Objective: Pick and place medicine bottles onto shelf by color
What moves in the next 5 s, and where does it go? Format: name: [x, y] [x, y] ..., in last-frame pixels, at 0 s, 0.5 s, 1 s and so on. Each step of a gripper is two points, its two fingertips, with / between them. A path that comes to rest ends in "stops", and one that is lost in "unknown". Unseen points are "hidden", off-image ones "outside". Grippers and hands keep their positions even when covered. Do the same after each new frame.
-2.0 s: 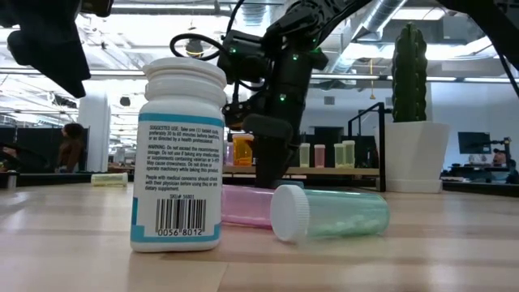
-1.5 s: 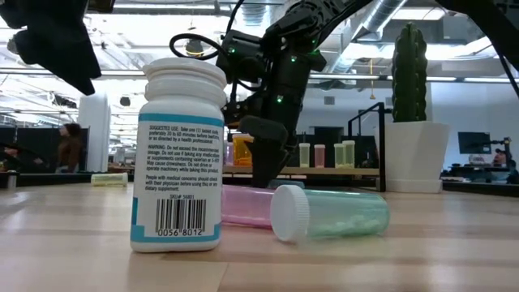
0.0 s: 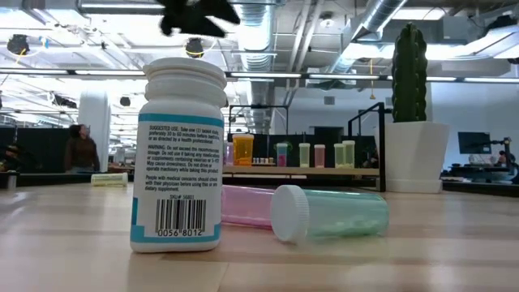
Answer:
blue bottle with pink pills: hidden [279, 8] hidden hidden hidden hidden [281, 8] [280, 10] [280, 12] [286, 29] [297, 62]
robot's left gripper: [227, 34]/[241, 23] outside [266, 13]/outside [276, 10]/outside [280, 5]/[282, 0] [279, 27]/[281, 22] [281, 32]/[281, 26] [280, 31]/[280, 25] [280, 33]/[281, 27] [279, 40]/[281, 32] [272, 60]/[277, 41]
robot's right gripper: outside outside outside outside outside outside/[291, 6] outside/[288, 16] outside/[281, 23] [281, 1]/[281, 17] [282, 10]/[283, 23] [305, 59]/[308, 65]

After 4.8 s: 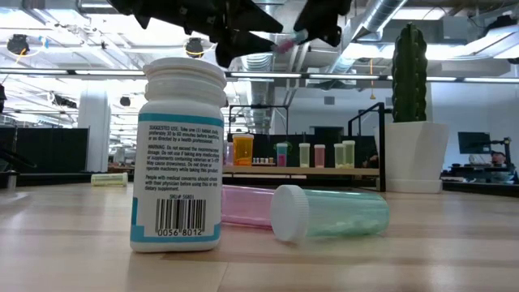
blue bottle with pink pills: [290, 41] [307, 93] [322, 136] [325, 144] [327, 151] [326, 151] [325, 152] stops
robot's left gripper: [277, 46]/[281, 30] [261, 79]/[267, 62] [257, 84]/[264, 69] [255, 87]/[261, 73] [254, 88]/[261, 75] [254, 89]/[260, 76] [253, 90]/[259, 77] [253, 90]/[259, 77] [253, 90]/[259, 77] [220, 110]/[225, 100] [143, 127]/[143, 117]
robot's right gripper: [297, 38]/[298, 48] [313, 83]/[318, 88] [319, 129]/[325, 130] [324, 143]/[328, 142] [328, 144]/[332, 143] [324, 144]/[327, 143] [323, 145]/[325, 144] [324, 149]/[326, 148] [323, 142]/[326, 140] [329, 116]/[333, 116] [329, 75]/[334, 78]

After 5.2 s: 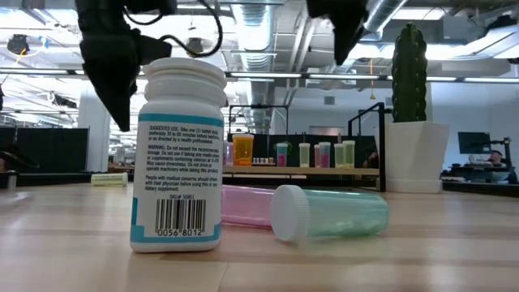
pale yellow pill bottle: [109, 179] [109, 179] [109, 179] [109, 179] [109, 179] [109, 179] [119, 168] hidden [177, 6] hidden hidden
robot's left gripper: [127, 131]/[126, 129] [105, 144]/[103, 150] [97, 156]/[100, 162] [110, 160]/[122, 163] [103, 179]/[116, 182] [102, 184]/[113, 186] [111, 182]/[116, 181] [145, 140]/[149, 135] [192, 39]/[191, 26] outside outside
robot's right gripper: [337, 62]/[340, 67] [364, 66]/[365, 70] [366, 67]/[367, 69] [366, 66]/[366, 69] [365, 67]/[366, 69] [365, 67]/[366, 69] [365, 67]/[366, 69] [366, 67]/[366, 69] [302, 20]/[297, 23] outside outside

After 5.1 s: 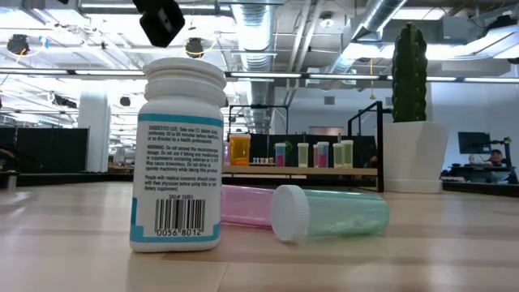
pale yellow pill bottle: hidden hidden hidden hidden hidden hidden hidden [266, 32] [267, 94] [255, 130] [252, 144]
robot's left gripper: outside outside outside outside outside outside outside [229, 9]/outside [213, 40]/[212, 11] [204, 45]/[207, 17] [203, 45]/[207, 17]
robot's right gripper: outside outside outside outside outside outside outside [265, 17]/[264, 28] [262, 89]/[265, 92] [250, 125]/[257, 127] [247, 144]/[254, 144]

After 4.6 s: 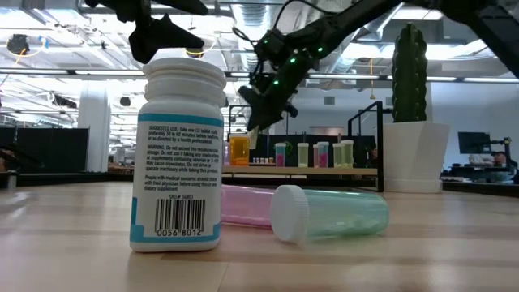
pale yellow pill bottle: [253, 136] [252, 146] [252, 154] stops
robot's left gripper: [203, 45]/[207, 16] [203, 45]/[207, 17] [203, 45]/[207, 18] [203, 45]/[206, 18] [201, 47]/[204, 19] [192, 62]/[194, 36] [170, 70]/[169, 43] [163, 56]/[158, 21] [144, 20]/outside [138, 16]/outside [141, 18]/outside
robot's right gripper: [247, 128]/[254, 130] [246, 143]/[253, 143] [247, 147]/[254, 147] [244, 147]/[255, 147] [245, 106]/[257, 108] [289, 86]/[290, 90] [370, 73]/[345, 87] [401, 124]/[340, 136] [368, 157]/[309, 166] [395, 227]/[331, 216] [362, 229]/[328, 219]

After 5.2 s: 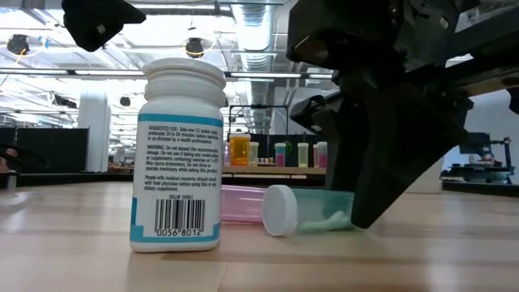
green bottle with white cap: [315, 210] [313, 113] hidden hidden hidden hidden hidden hidden [208, 1] [206, 1] [217, 5]
robot's left gripper: [143, 19]/outside [181, 8]/outside outside outside outside outside outside outside outside outside outside
robot's right gripper: [360, 227]/[338, 221] [388, 135]/[367, 138] [273, 23]/[273, 28] outside outside outside outside outside outside outside outside

